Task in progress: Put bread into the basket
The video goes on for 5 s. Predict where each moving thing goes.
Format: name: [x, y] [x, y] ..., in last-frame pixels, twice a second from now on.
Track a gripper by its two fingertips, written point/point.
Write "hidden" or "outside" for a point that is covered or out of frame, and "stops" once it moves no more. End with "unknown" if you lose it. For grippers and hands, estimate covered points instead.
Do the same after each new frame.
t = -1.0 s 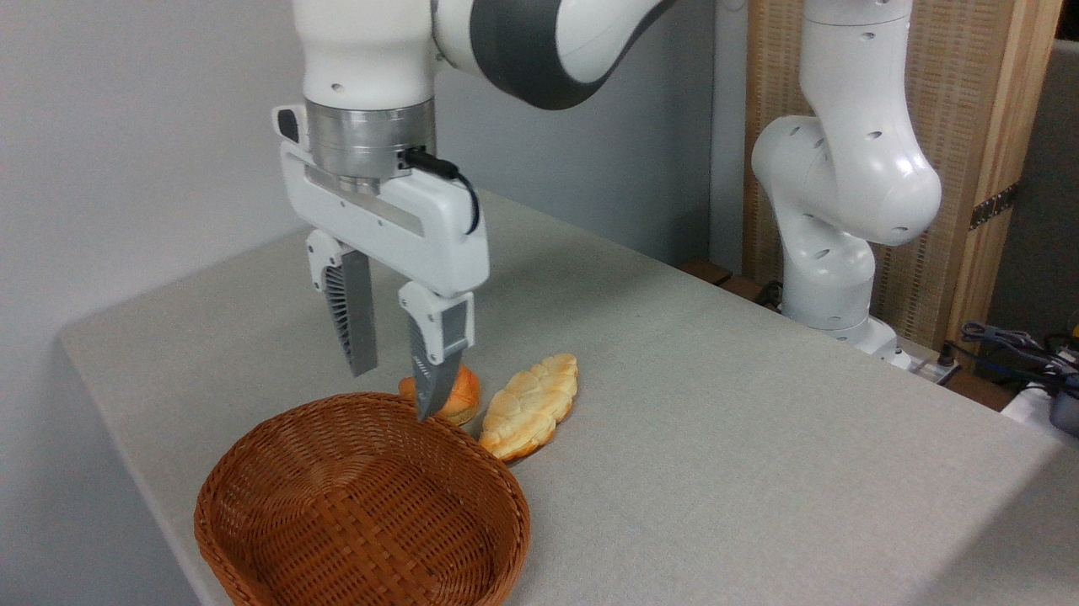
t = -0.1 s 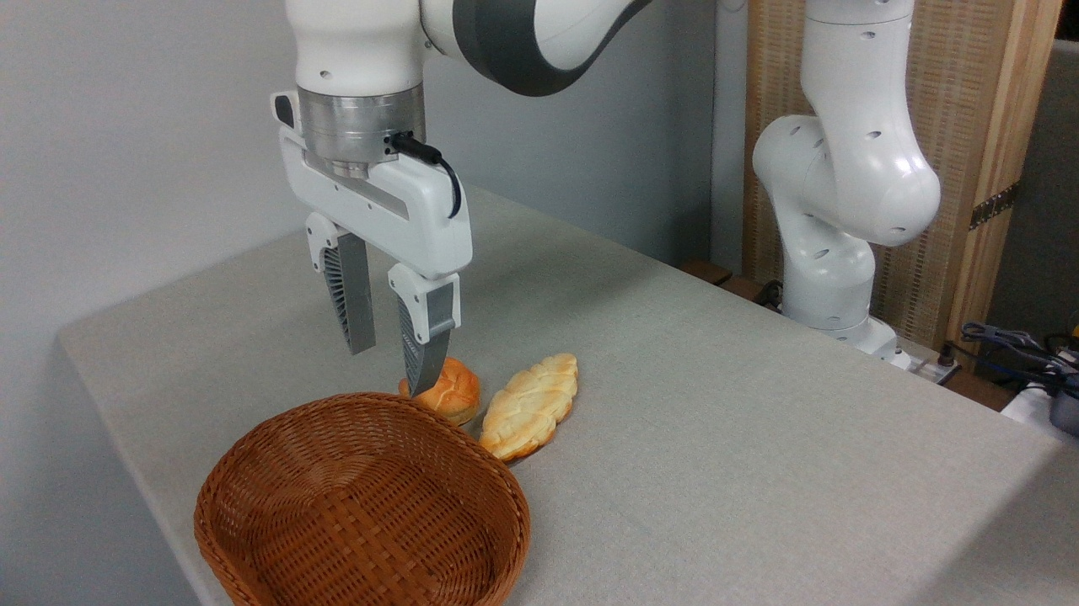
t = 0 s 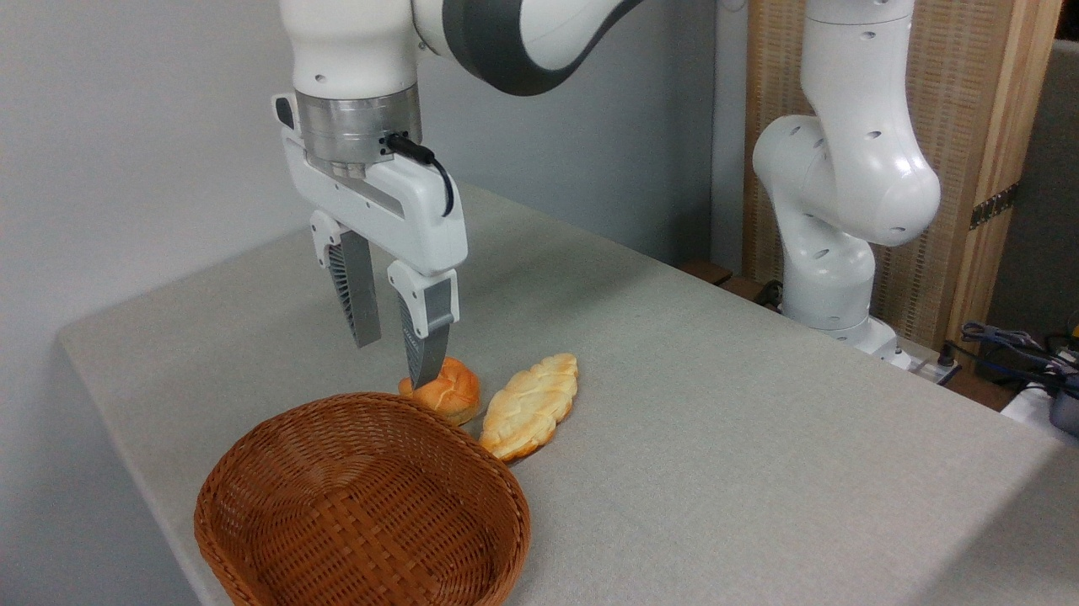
round golden bread roll: [440, 394] [440, 394] [440, 394] [438, 393] [436, 393] [434, 391] [415, 374] [373, 337] [317, 374] [321, 439] [330, 457]
robot gripper: [368, 343]/[420, 385] [400, 333]/[443, 372] [416, 348]/[454, 387] [422, 360]/[456, 397] [427, 372]/[459, 407] [428, 377]/[456, 408] [409, 361]/[434, 388] [369, 324]/[393, 351] [316, 360]/[341, 389] [298, 382]/[333, 425] [327, 371]/[368, 414]

